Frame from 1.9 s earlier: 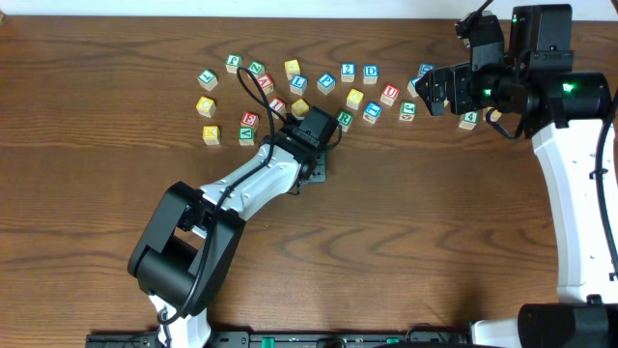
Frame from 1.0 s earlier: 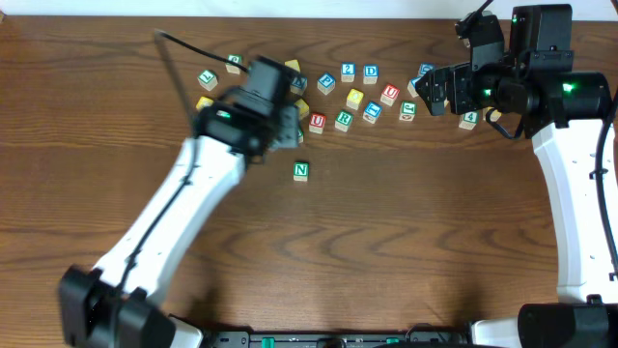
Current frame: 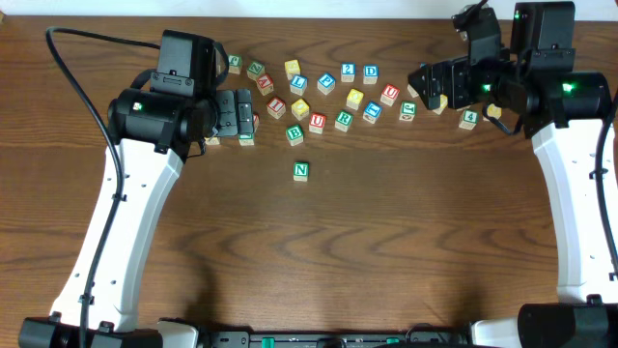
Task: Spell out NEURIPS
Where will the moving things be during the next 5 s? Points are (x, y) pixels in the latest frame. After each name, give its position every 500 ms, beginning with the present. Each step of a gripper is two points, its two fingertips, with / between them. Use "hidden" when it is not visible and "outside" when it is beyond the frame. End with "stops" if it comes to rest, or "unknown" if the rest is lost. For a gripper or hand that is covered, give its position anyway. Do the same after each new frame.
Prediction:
robot's left gripper: (188, 111)/(242, 111) (188, 109)/(242, 110) (188, 107)/(242, 107) (195, 108)/(247, 109) (206, 94)/(254, 97) (226, 102)/(260, 110) (234, 112)/(259, 118) (241, 113)/(254, 116) (241, 113)/(252, 115) (257, 104)/(271, 105) (311, 141)/(324, 142)
robot's right gripper: (410, 77)/(457, 64) (400, 72)/(445, 70) (387, 65)/(433, 66) (352, 78)/(390, 80) (327, 90)/(364, 92) (359, 92)/(401, 95) (394, 85)/(441, 90) stops

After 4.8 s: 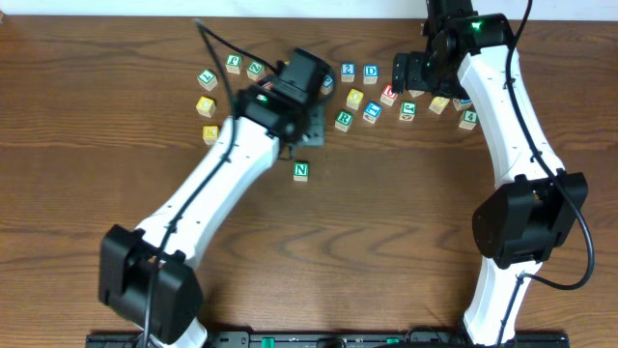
robot's left gripper: (294, 126)/(308, 127) (317, 153)/(330, 154) (328, 159)/(341, 160) (325, 167)/(337, 168) (320, 166)/(332, 167) (317, 161)/(329, 162) (314, 162)/(332, 163) (312, 152)/(331, 153) (266, 128)/(288, 127) (214, 132)/(236, 128) (211, 132)/(236, 128)
robot's right gripper: (397, 85)/(444, 90) (409, 82)/(456, 89) (432, 80)/(477, 93) (431, 80)/(476, 93) (431, 80)/(476, 93) (431, 80)/(476, 93) (431, 80)/(476, 93) (431, 80)/(476, 93) (431, 80)/(476, 93) (431, 72)/(476, 85) (424, 67)/(467, 82)

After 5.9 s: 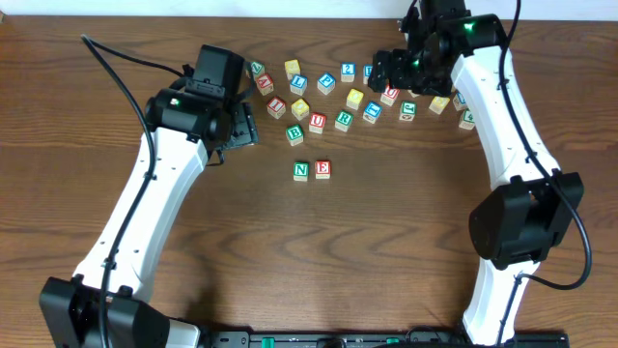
robot's left gripper: (198, 134)/(240, 128) (187, 133)/(229, 126) (173, 129)/(214, 119) (171, 124)/(212, 113) (172, 124)/(213, 113) (174, 122)/(214, 112) stops
robot's right gripper: (369, 83)/(414, 87) (346, 91)/(390, 91) (333, 92)/(377, 90) (329, 91)/(373, 88) (326, 84)/(370, 80) (318, 84)/(361, 80) (317, 82)/(359, 79) (306, 87)/(348, 83) (306, 90)/(343, 91) (313, 98)/(351, 100) (310, 96)/(349, 99)

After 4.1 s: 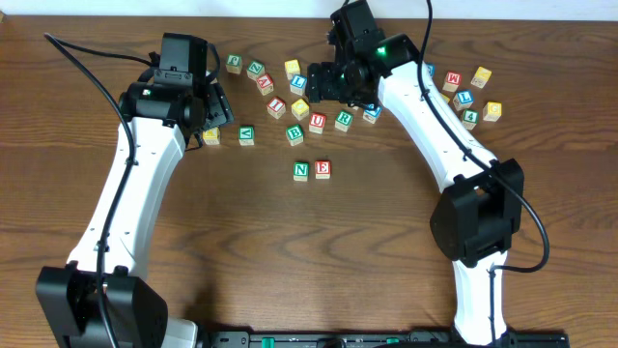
red U block: (317, 123) (317, 123) (317, 123) (317, 123) (317, 123) (317, 123) (317, 123) (317, 123) (324, 119) (341, 126) (352, 154)
robot's right gripper: (308, 92)/(344, 94) (313, 97)/(351, 100) (309, 95)/(349, 98) (299, 91)/(334, 93) (296, 112)/(326, 113) (299, 112)/(324, 113) (307, 119)/(326, 120) (311, 121)/(323, 122) (319, 121)/(326, 121) (337, 115)/(345, 114) (347, 155)/(355, 155)

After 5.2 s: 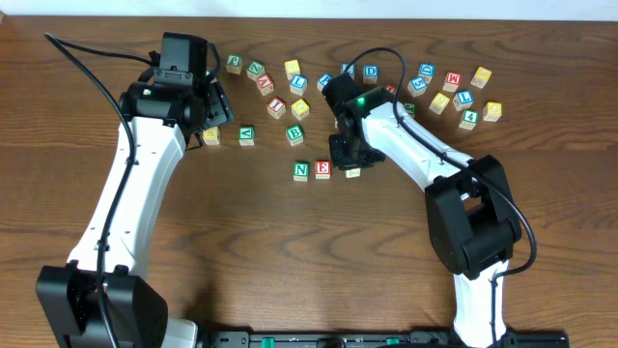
robot's right gripper: (347, 164)/(355, 163) (343, 169)/(350, 169) (341, 168)/(348, 168) (340, 166)/(347, 166) (341, 168)/(349, 168) (340, 170)/(351, 170) (338, 172)/(352, 172) (335, 151)/(349, 151) (335, 131)/(357, 130) (342, 109)/(374, 108) (352, 92)/(388, 94)

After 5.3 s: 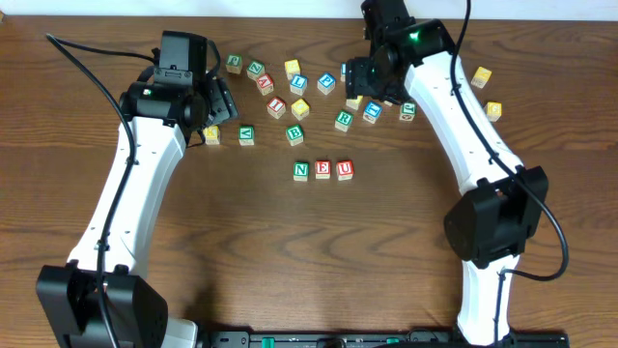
robot's right gripper: (350, 89)/(385, 90) (347, 86)/(380, 89) (341, 86)/(374, 88) (334, 98)/(364, 101) (331, 107)/(360, 110) (331, 108)/(360, 110) (328, 109)/(357, 111) (334, 108)/(363, 111) (336, 95)/(366, 97) (329, 99)/(358, 102) (331, 117)/(355, 120)

